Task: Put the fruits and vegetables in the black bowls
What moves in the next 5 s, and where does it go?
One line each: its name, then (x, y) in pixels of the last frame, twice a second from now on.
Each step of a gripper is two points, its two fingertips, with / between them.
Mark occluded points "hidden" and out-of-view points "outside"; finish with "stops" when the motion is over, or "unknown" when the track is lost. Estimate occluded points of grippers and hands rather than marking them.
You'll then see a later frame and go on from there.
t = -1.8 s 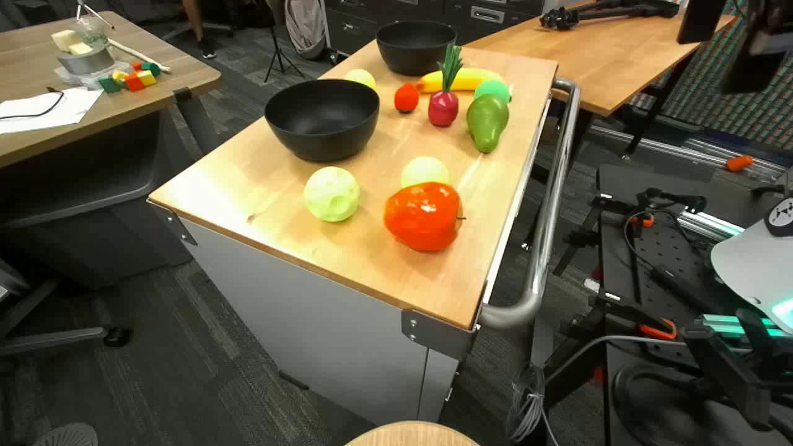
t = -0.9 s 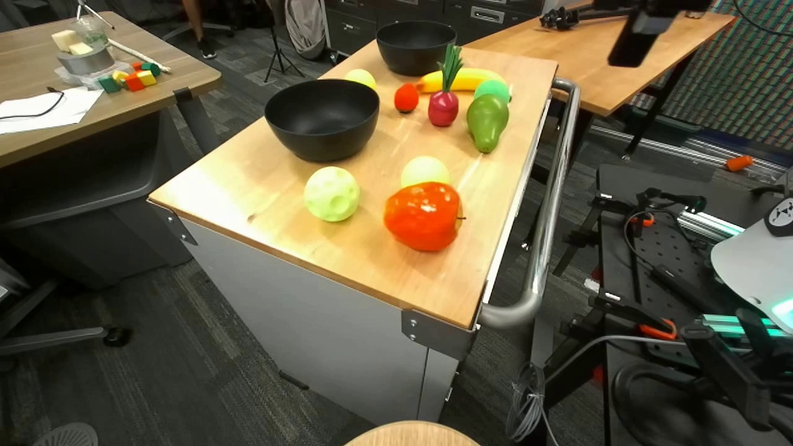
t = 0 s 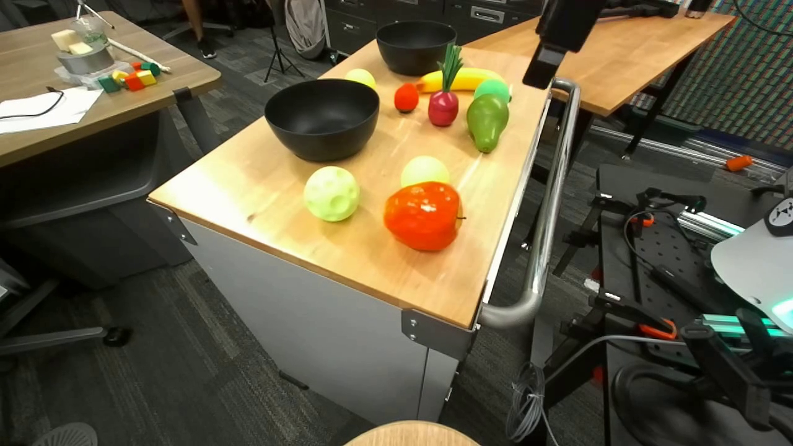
yellow ball: (425, 178) (425, 178) (426, 180) (426, 181) (405, 80) (380, 17) (349, 42) (338, 76) (322, 112) (306, 125) hidden
gripper: (542, 36)/(533, 84) (480, 100)/(452, 135) (441, 151)/(405, 182) (429, 191)/(407, 212) (412, 149)/(396, 165) (356, 12)/(345, 27) (345, 66)/(338, 82) (332, 72)/(324, 94) (336, 48)/(315, 85) (358, 101)/(325, 145) (371, 132)/(341, 182)

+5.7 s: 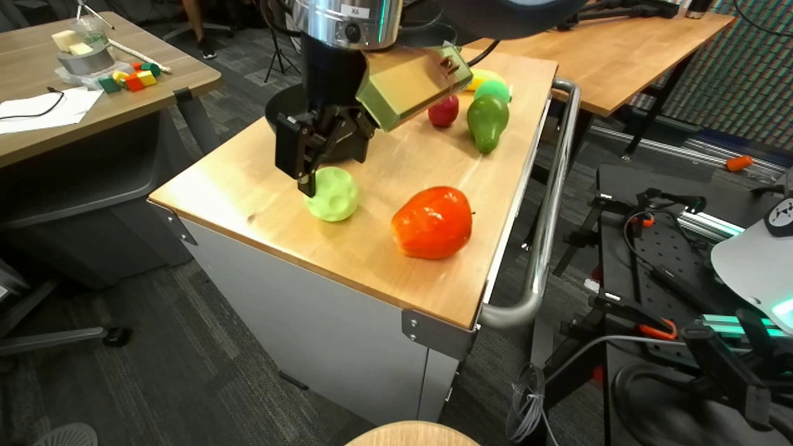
light green dimpled ball: (332, 195) (329, 190) (325, 186) (307, 57) (327, 64) (334, 118) (341, 129) stops
gripper: (354, 161)/(309, 193) (350, 180)/(301, 211) (342, 198)/(310, 218) (311, 55)/(280, 67) (353, 96)/(331, 108) (353, 114)/(323, 136) (362, 3)/(328, 28) (378, 16)/(342, 37) (381, 20)/(337, 27) (384, 67)/(340, 72) (382, 86)/(337, 89)

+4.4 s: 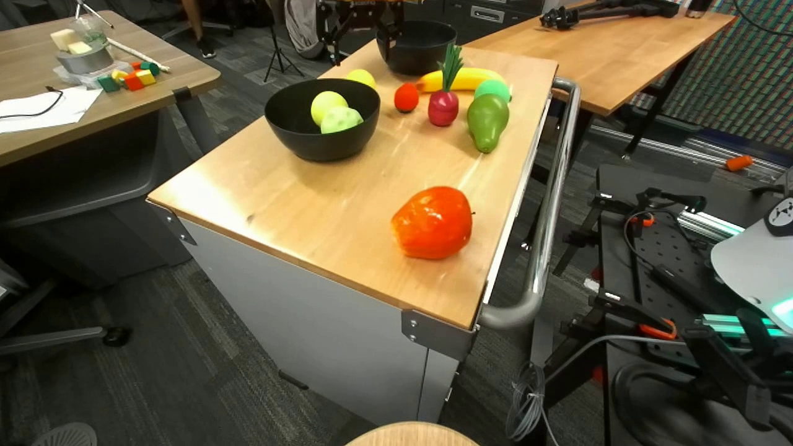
yellow ball: (359, 85) (359, 85) hidden hidden hidden hidden (415, 21) (415, 38) (420, 43) (425, 48) (428, 51)
gripper: (384, 60)/(340, 65) (381, 84)/(337, 87) (375, 93)/(345, 95) (359, 74)/(338, 75) outside outside (421, 9)/(394, 27) outside (443, 9)/(404, 31) (442, 44)/(402, 62) (454, 60)/(415, 80)

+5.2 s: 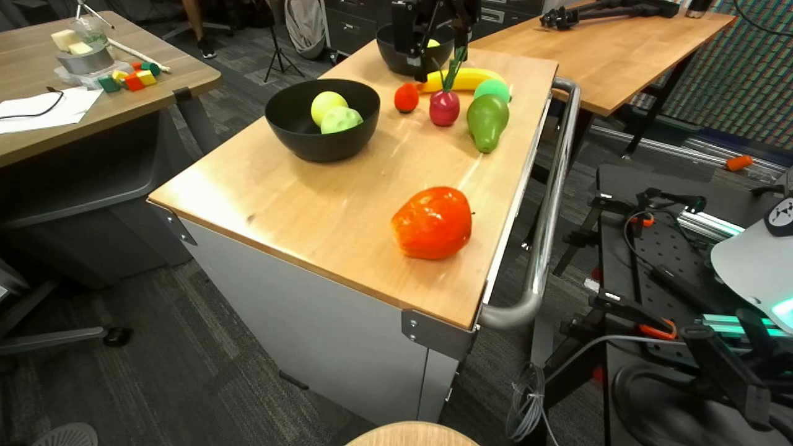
red radish with green leaves: (446, 94) (446, 94) (403, 76) (397, 34) (399, 12) (401, 39) stops
red strawberry: (406, 98) (406, 98) (408, 91) (391, 94) (379, 96) (385, 95) stops
gripper: (460, 61)/(424, 82) (456, 78)/(442, 86) (408, 73)/(405, 74) outside outside (406, 4)/(388, 10) outside outside outside outside outside

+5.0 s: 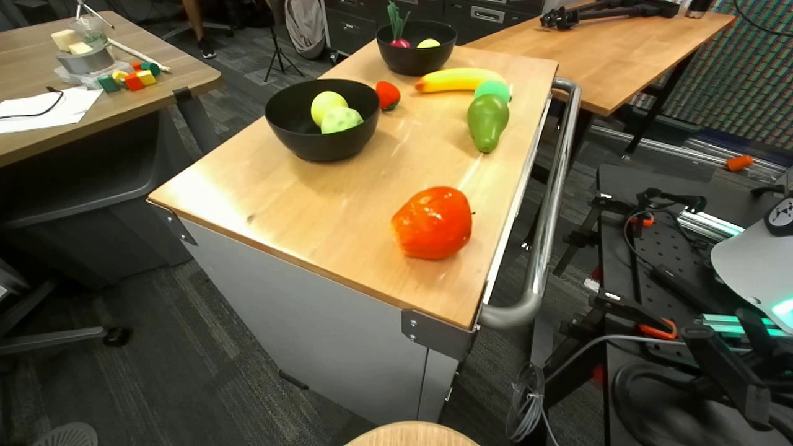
yellow banana: (461, 81) (461, 81) (461, 81) (461, 81) (460, 78) (459, 75) (450, 63) (427, 53) (427, 64) (429, 77) (430, 80)
gripper: outside outside/(519, 9) (533, 10)/(504, 39) (513, 41)/(488, 72) (500, 68)/(480, 94) (492, 85)/(484, 96) (484, 75)/(484, 75) (460, 26)/(460, 26) (450, 19)/(447, 26) (447, 4)/(437, 23) outside

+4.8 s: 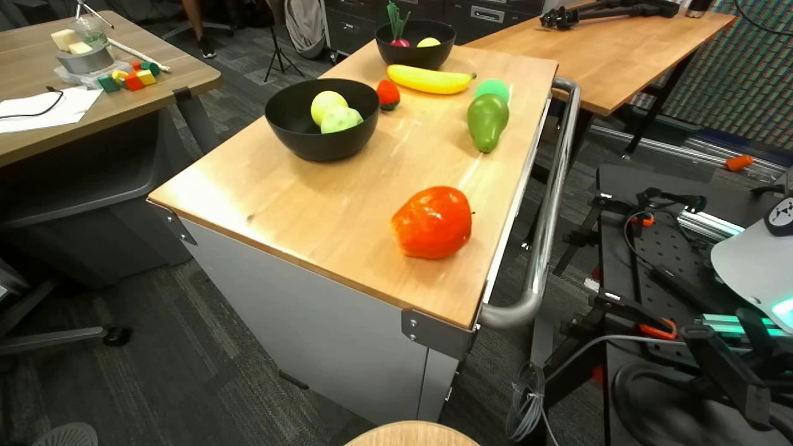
gripper: outside outside outside (519, 23)/(486, 29) outside/(475, 8) outside outside (457, 27)/(429, 46) (451, 60)/(428, 85) (457, 75)/(436, 100) (447, 88)/(436, 102)

